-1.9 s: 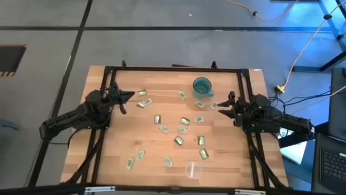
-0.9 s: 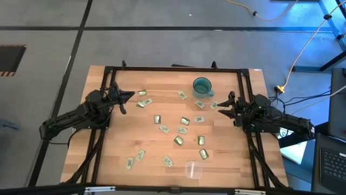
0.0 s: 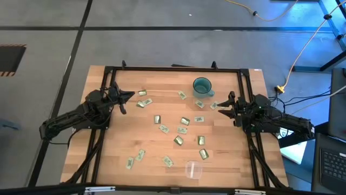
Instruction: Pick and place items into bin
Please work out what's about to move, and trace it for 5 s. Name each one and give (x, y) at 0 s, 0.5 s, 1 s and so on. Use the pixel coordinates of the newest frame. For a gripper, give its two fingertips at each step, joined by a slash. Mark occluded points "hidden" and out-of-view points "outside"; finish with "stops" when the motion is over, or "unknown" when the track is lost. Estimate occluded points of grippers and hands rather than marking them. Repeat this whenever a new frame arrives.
robot's right gripper: (218, 111)/(217, 105) (218, 111)/(217, 105) (218, 111)/(217, 105) (218, 111)/(217, 105) (218, 110)/(217, 106) (218, 110)/(217, 106) (219, 110)/(218, 105) (207, 124)/(206, 119) (205, 150)/(205, 148) (210, 156)/(210, 154) (208, 158)/(209, 152)

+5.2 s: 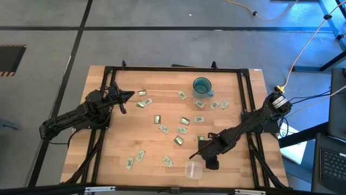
small folded dollar bill: hidden hidden hidden (194, 161) (189, 166) hidden hidden (193, 171) stops
robot's right gripper: (207, 158)/(208, 152) (208, 159)/(208, 155) (210, 156)/(210, 156) (200, 163)/(200, 163) (195, 169)/(195, 169) (199, 170)/(199, 169) (200, 171)/(200, 167) (207, 150)/(207, 147) (204, 146)/(204, 144) stops

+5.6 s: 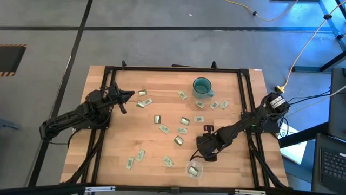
small folded dollar bill: hidden hidden hidden hidden hidden hidden hidden (195, 160) (194, 163) (193, 169) (194, 170)
robot's left gripper: (135, 92)/(135, 92) (135, 92)/(135, 92) (139, 107)/(139, 107) (146, 117)/(146, 118) (164, 127)/(164, 127) (168, 146)/(168, 146) (167, 149)/(167, 150) (166, 151)/(166, 152) (165, 152)/(165, 153) (165, 154)/(165, 154) (166, 153)/(165, 156)
robot's right gripper: (204, 146)/(204, 142) (205, 145)/(205, 142) (205, 145)/(205, 142) (204, 145)/(204, 142) (205, 144)/(205, 141) (205, 145)/(205, 142) (205, 143)/(205, 143) (202, 153)/(202, 153) (199, 171)/(199, 171) (199, 172)/(199, 171) (205, 166)/(204, 163)

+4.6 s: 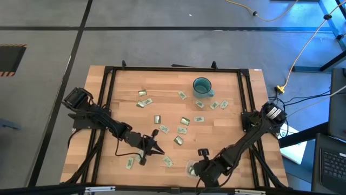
small flat dollar bill: (168, 161) (168, 161) (168, 161) (169, 162) (169, 163) (178, 164) (188, 166) (193, 168) stops
robot's left gripper: (165, 153)/(165, 154) (167, 154)/(166, 156) (168, 159)/(167, 161) (168, 159)/(167, 161) (167, 160)/(167, 160) (175, 157)/(175, 157) (188, 160)/(188, 160) (191, 166)/(191, 166) (190, 164)/(189, 166) (162, 153)/(162, 155) (141, 154)/(142, 157)
robot's right gripper: (199, 173)/(199, 170) (205, 165)/(204, 161) (207, 157)/(207, 154) (207, 157)/(206, 153) stops

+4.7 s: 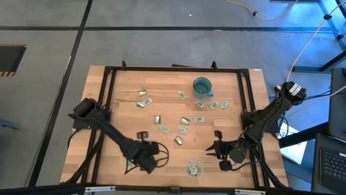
small flat dollar bill: hidden hidden (141, 155) (141, 155) (141, 155) (141, 155) (141, 155) (141, 155) hidden (147, 151) hidden
robot's left gripper: (148, 149)/(149, 151) (136, 157)/(138, 159) (128, 156)/(131, 159) (130, 159)/(133, 162) (131, 161)/(134, 163) (129, 161)/(132, 163) (131, 161)/(132, 162) (132, 161)/(132, 162) (137, 163)/(137, 163) (149, 167)/(149, 167) (173, 167)/(173, 167)

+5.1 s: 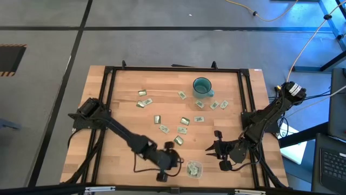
small flat dollar bill: hidden (148, 152) (148, 152) (148, 152) (148, 152) hidden hidden hidden hidden (195, 172) (195, 172)
robot's left gripper: (179, 166)/(179, 166) (189, 166)/(189, 166) (194, 173)/(194, 173) (195, 170)/(195, 171) (166, 151)/(166, 153) (150, 152)/(151, 154) (150, 153)/(150, 154) (168, 159)/(168, 159) (189, 163)/(189, 164) (193, 172)/(193, 172) (193, 169)/(192, 171)

